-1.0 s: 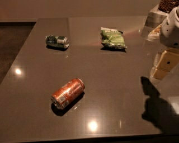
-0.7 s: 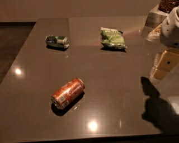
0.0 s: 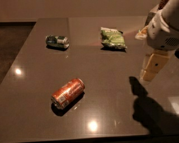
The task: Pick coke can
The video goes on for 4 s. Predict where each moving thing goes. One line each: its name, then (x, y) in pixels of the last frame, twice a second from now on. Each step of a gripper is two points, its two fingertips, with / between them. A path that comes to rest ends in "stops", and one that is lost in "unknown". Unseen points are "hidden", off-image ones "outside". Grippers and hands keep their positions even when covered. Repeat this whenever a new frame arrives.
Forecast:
red coke can: (68, 94) (68, 94) (68, 94) (68, 94) (68, 94) (68, 94) (67, 94) (69, 84) (72, 71)
robot gripper: (143, 84)/(136, 38) (126, 88)/(114, 44) (108, 92)/(92, 50) (95, 99)/(76, 58) (86, 106)/(65, 68) (81, 107)/(64, 79) (75, 103)/(66, 88) (77, 94)/(68, 78) (79, 81)/(72, 65)

